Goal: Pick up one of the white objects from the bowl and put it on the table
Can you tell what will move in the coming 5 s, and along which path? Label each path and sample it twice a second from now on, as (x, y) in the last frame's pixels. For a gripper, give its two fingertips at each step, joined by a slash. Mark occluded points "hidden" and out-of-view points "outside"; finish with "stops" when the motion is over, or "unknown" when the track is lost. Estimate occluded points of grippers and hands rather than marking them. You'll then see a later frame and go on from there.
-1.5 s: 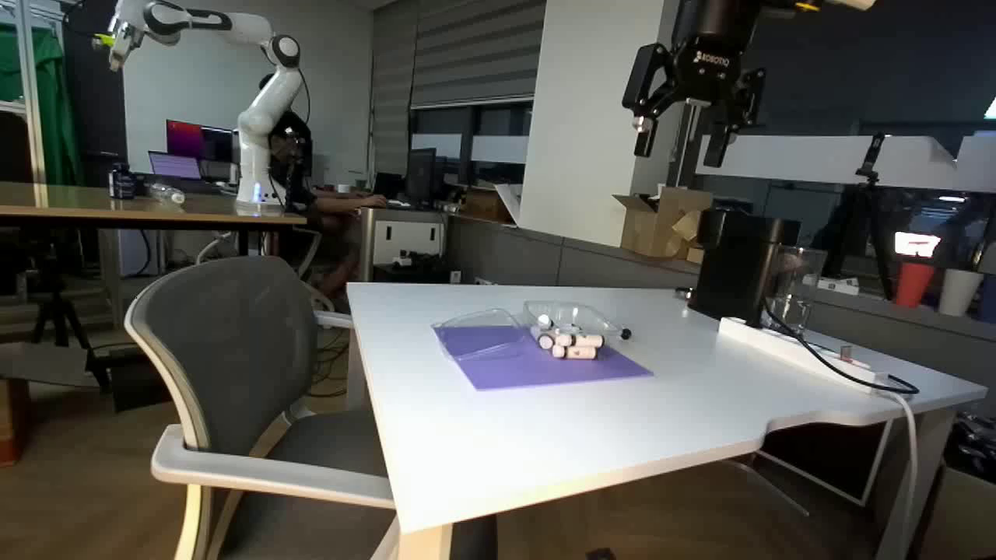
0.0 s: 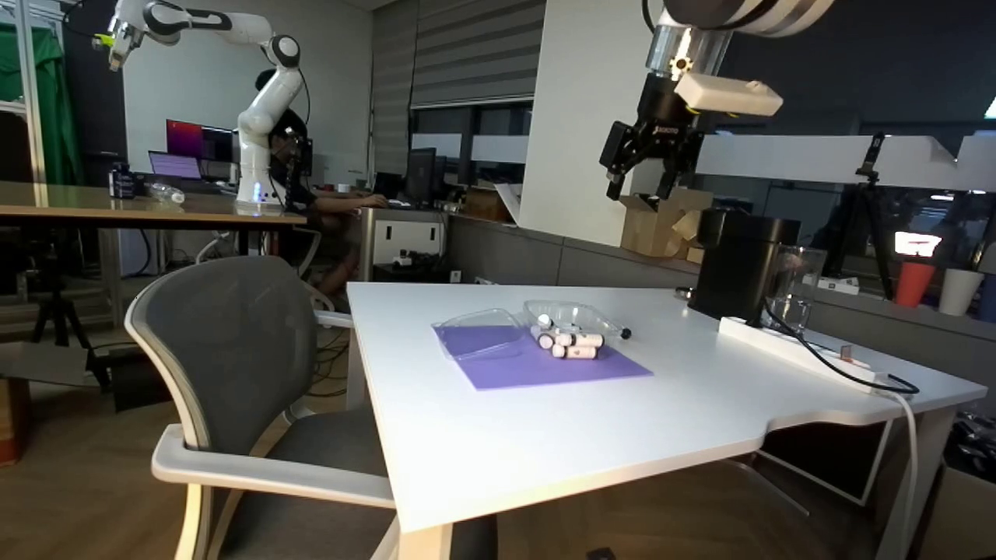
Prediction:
white cylindrical marker: (552, 330) (552, 330) (552, 330) (552, 330) (552, 330) (552, 330) (552, 330) (552, 324) (549, 298) (547, 271) (598, 242)
gripper: (659, 195)/(614, 196) (633, 225)/(606, 238) (622, 225)/(599, 240) (622, 226)/(599, 240) (597, 254)/(591, 274) (570, 291)/(582, 315) (548, 302)/(564, 328) (542, 315)/(553, 334) (545, 317)/(548, 325) (544, 275)/(545, 282) (598, 237)/(596, 243)

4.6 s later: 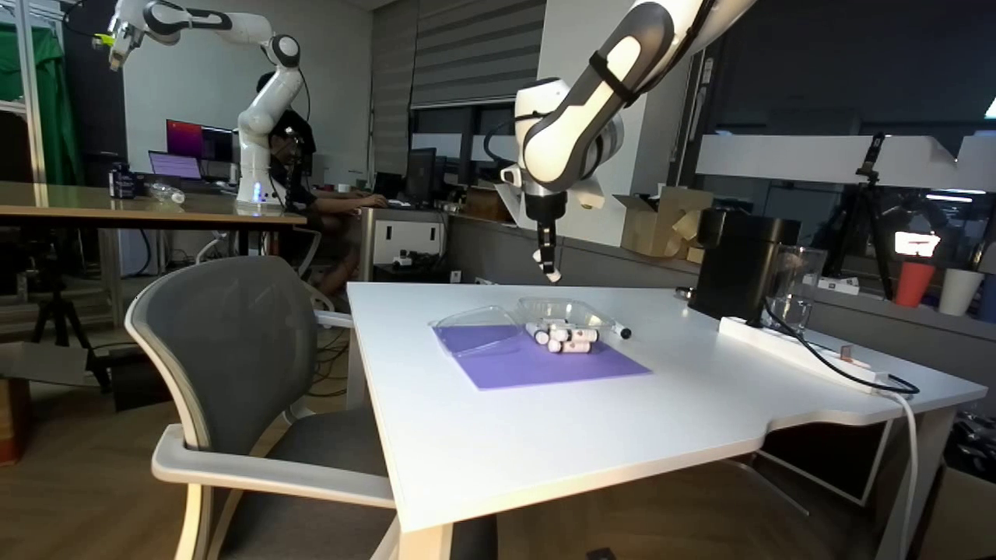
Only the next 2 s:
white cylindrical marker: (546, 266) (612, 240) (676, 266) (702, 311) (700, 336)
gripper: (548, 263)/(548, 270) (614, 236)/(613, 242) (680, 262)/(677, 268) (703, 307)/(700, 314) (706, 332)/(702, 339)

